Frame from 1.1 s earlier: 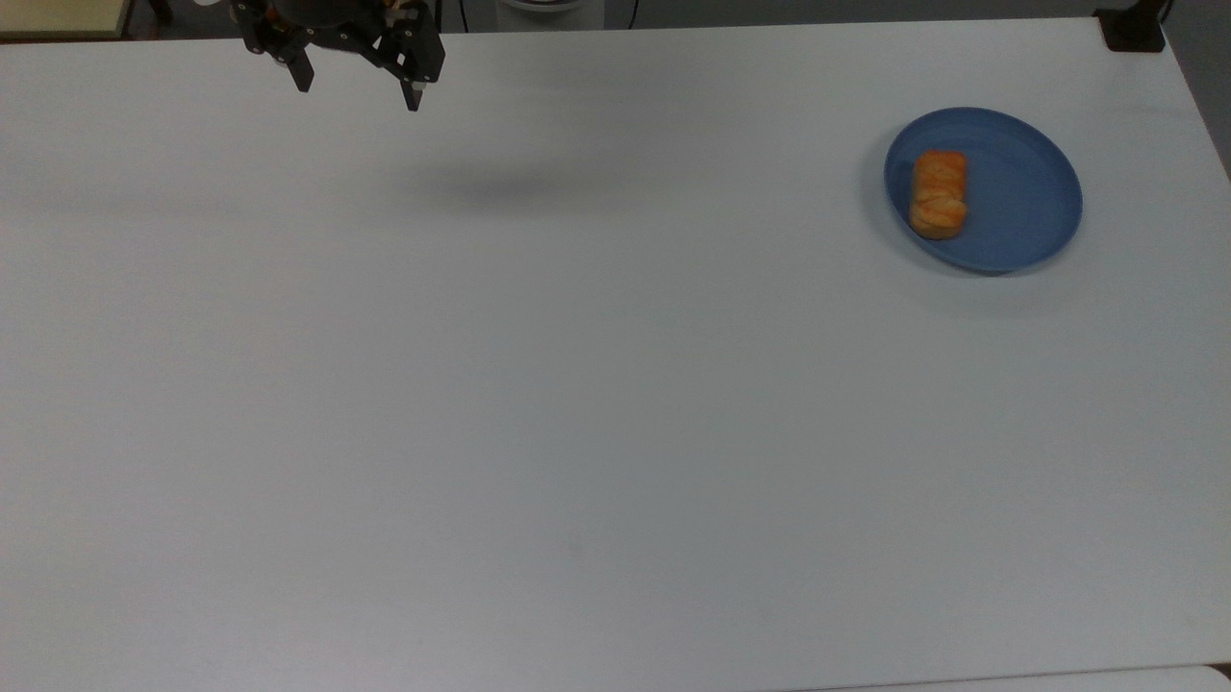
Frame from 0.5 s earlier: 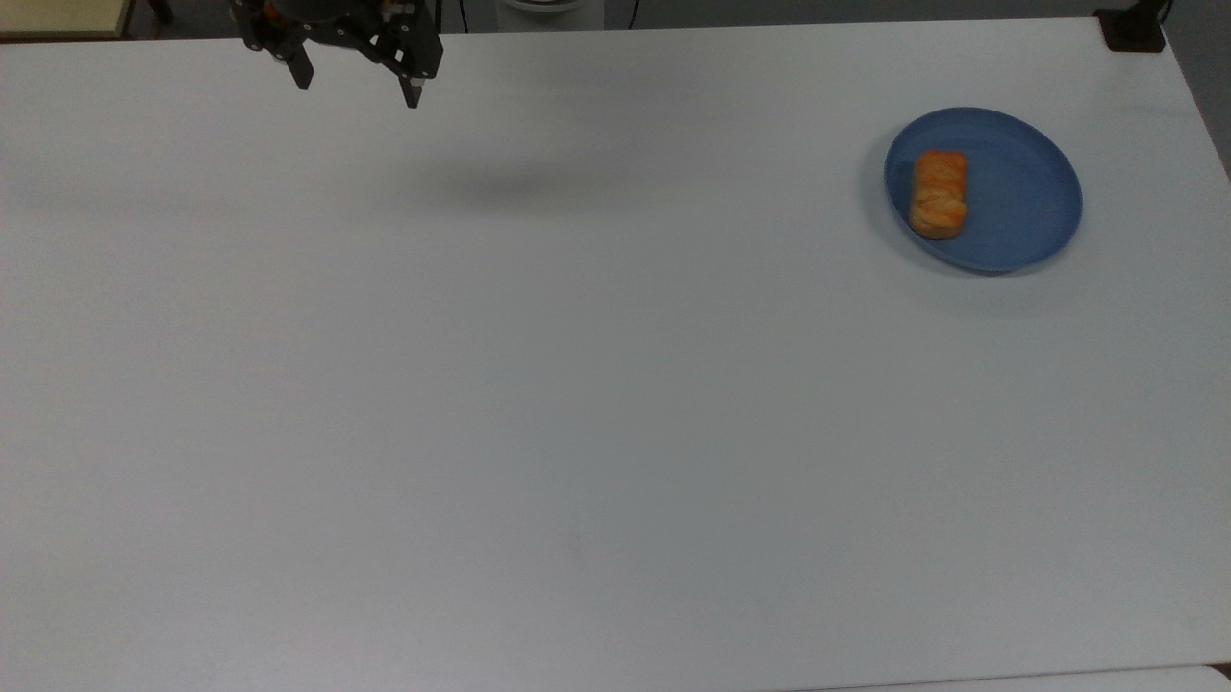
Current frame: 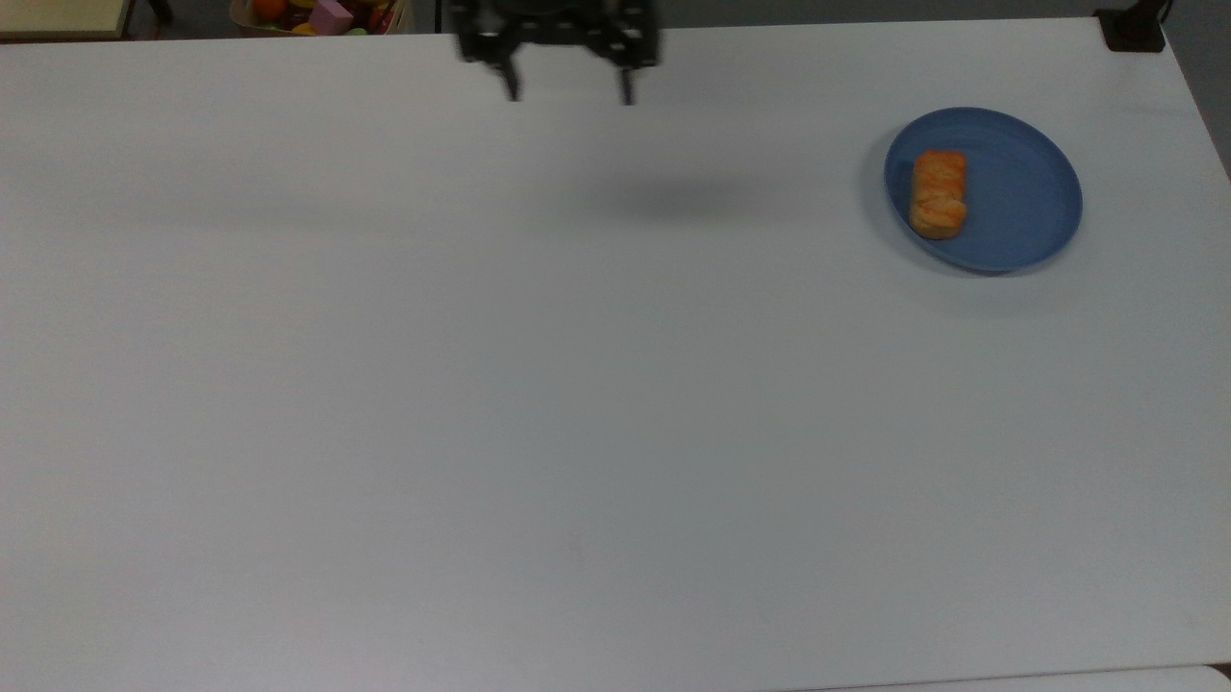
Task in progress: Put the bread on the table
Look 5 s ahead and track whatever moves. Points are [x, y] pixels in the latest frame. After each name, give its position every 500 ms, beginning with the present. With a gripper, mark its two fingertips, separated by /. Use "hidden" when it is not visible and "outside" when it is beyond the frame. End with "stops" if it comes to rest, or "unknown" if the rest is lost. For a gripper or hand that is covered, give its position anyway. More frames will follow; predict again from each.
golden bread pastry: [939, 194] [939, 194] [939, 194] [940, 194] [957, 193] [903, 162] [752, 106] [451, 168] [204, 281] [124, 343] [103, 365]
gripper: [516, 91]/[620, 94] [836, 117]/[941, 114] [935, 161]/[1024, 165] [930, 194]/[1005, 202] [957, 205]/[970, 206] [955, 165]/[963, 166] [747, 102]/[756, 102] [432, 178]/[441, 179] [192, 291]/[200, 292] [97, 358]/[106, 359] [75, 387]/[135, 393]

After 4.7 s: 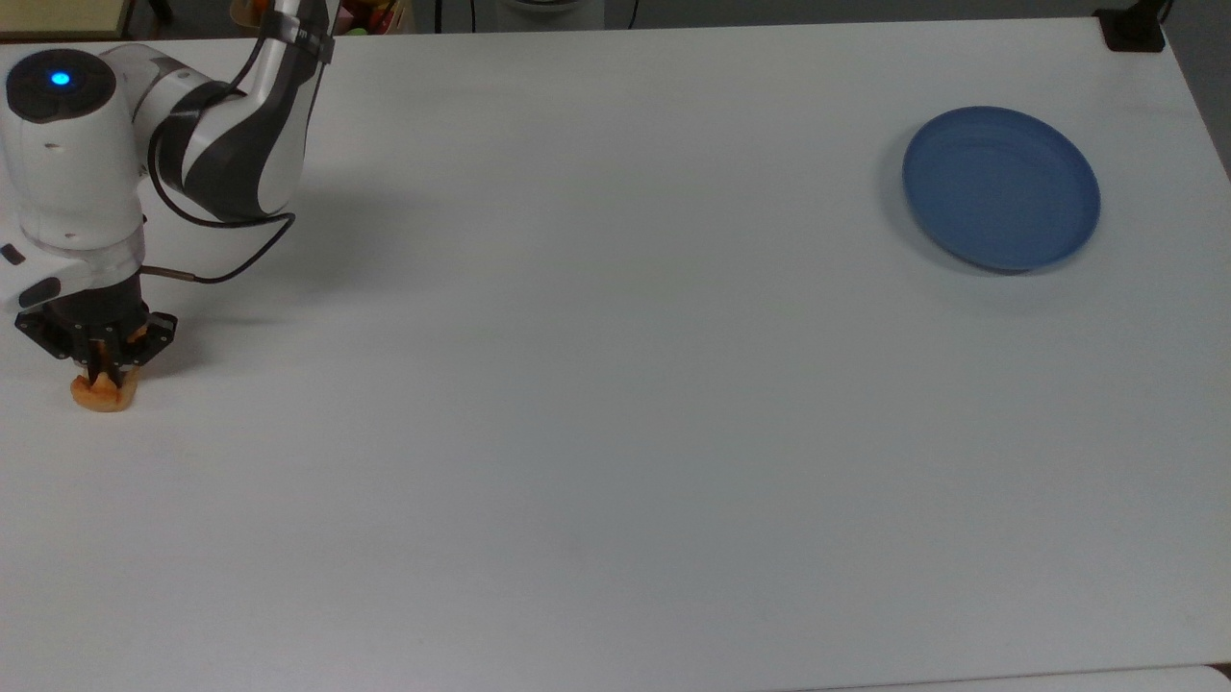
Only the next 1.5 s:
golden bread pastry: [112, 363] [98, 366] [85, 369] [85, 369]
gripper: [95, 378]/[115, 380] [62, 383]/[147, 393] [14, 330]/[115, 356] [231, 161]/[325, 185]

